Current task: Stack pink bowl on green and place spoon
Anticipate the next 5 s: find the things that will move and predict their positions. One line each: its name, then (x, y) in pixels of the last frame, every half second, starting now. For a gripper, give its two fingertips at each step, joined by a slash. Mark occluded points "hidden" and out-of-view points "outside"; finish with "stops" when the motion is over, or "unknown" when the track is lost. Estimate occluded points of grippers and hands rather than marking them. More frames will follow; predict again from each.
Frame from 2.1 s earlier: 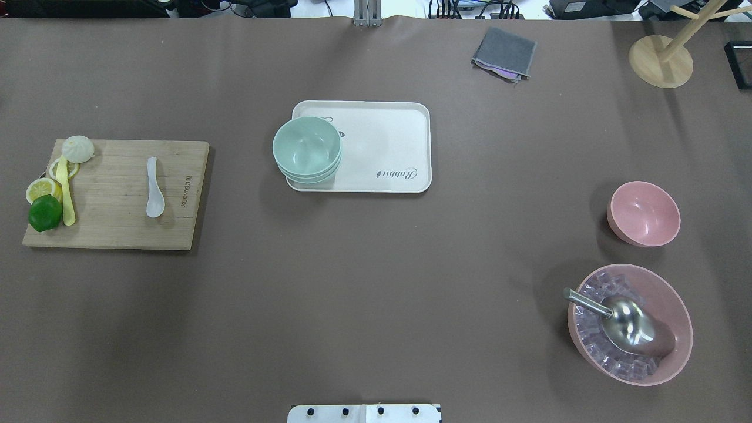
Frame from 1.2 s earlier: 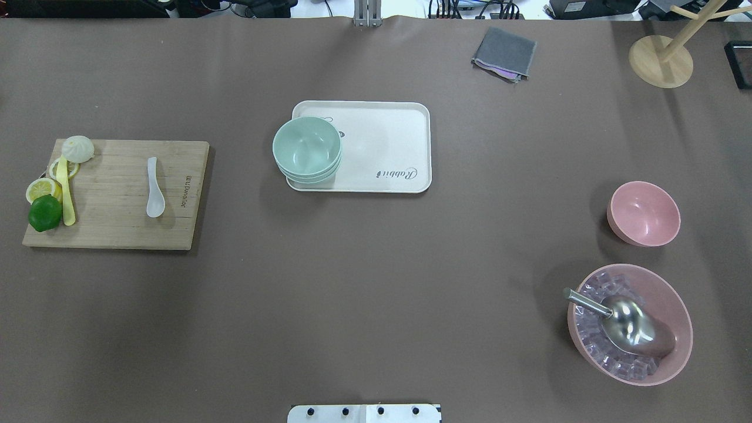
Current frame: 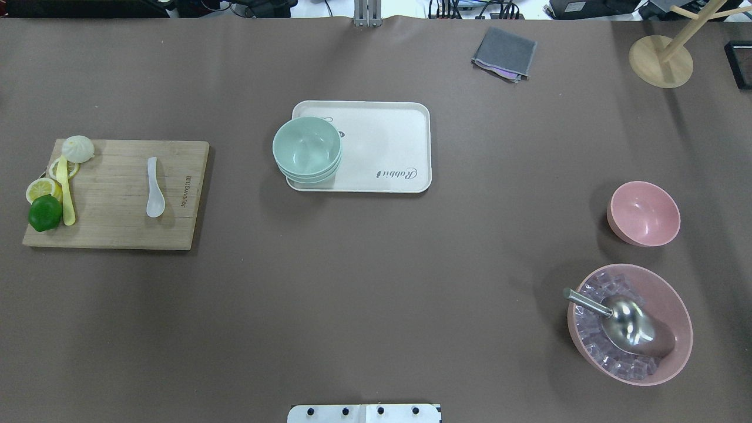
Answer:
small pink bowl: (644, 214) (644, 214) (644, 214) (644, 214) (643, 214) (642, 215) (638, 208) (580, 176) (491, 135) (424, 122) (310, 117)
robot's right gripper: outside outside (689, 190)/(723, 181) (659, 197)/(696, 191) (652, 209)/(686, 202) (655, 208)/(669, 205) (658, 201)/(659, 201) (633, 174)/(634, 174) (517, 143)/(519, 143) (418, 125)/(419, 126) (345, 133)/(347, 133)

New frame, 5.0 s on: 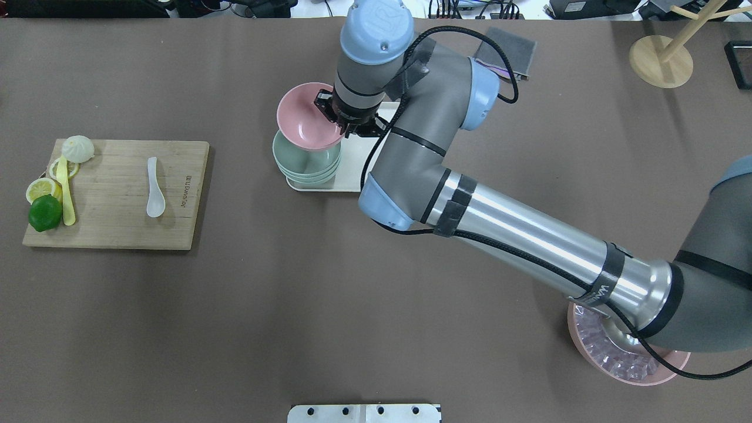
small pink bowl: (310, 116) (300, 127) (302, 137) (304, 143) stops
robot's left gripper: outside outside outside outside outside outside outside outside (20, 125)/(61, 124) (85, 160)/(127, 156) (120, 171)/(158, 166)
robot's right gripper: (346, 132)/(348, 133) (332, 144)/(333, 145) (334, 151)/(336, 151) (336, 156)/(338, 157) (336, 159)/(337, 160) (333, 158)/(340, 161) (321, 145)/(357, 162) (386, 128)/(427, 142) (491, 97)/(534, 103) (607, 90)/(650, 90) (713, 109)/outside

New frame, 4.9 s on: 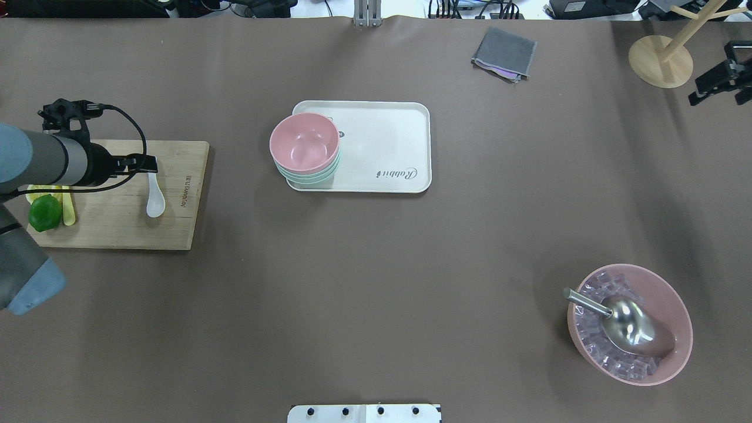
white soup spoon: (155, 190) (155, 190) (156, 190) (155, 190) (195, 165) (239, 143) (286, 126) (300, 135) (308, 144) stops
robot's left gripper: (111, 171)/(151, 166) (138, 175)/(165, 171) (147, 178)/(162, 176) (154, 177)/(161, 176) (189, 152)/(196, 150) (244, 112)/(251, 109) (281, 116)/(288, 113) (295, 135)/(302, 132) (291, 138)/(310, 131) (266, 126)/(310, 116) (156, 91)/(202, 98)
robot's right gripper: (687, 101)/(730, 100) (745, 125)/outside (751, 129)/outside (751, 130)/outside outside outside outside outside outside outside outside

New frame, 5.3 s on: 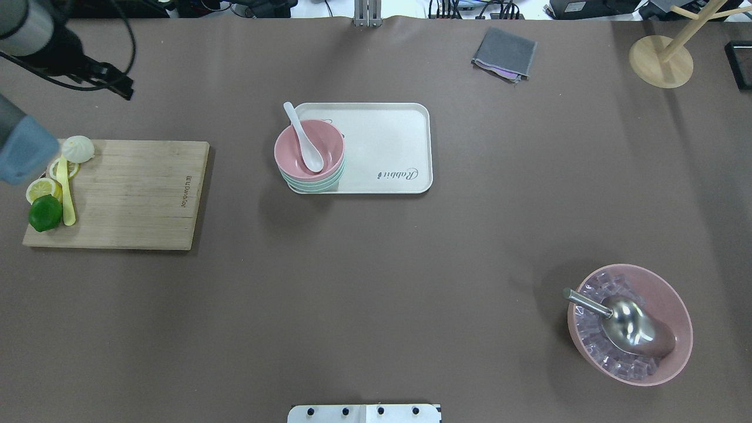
robot's left gripper: (74, 77)/(119, 93) outside outside outside outside outside outside stops

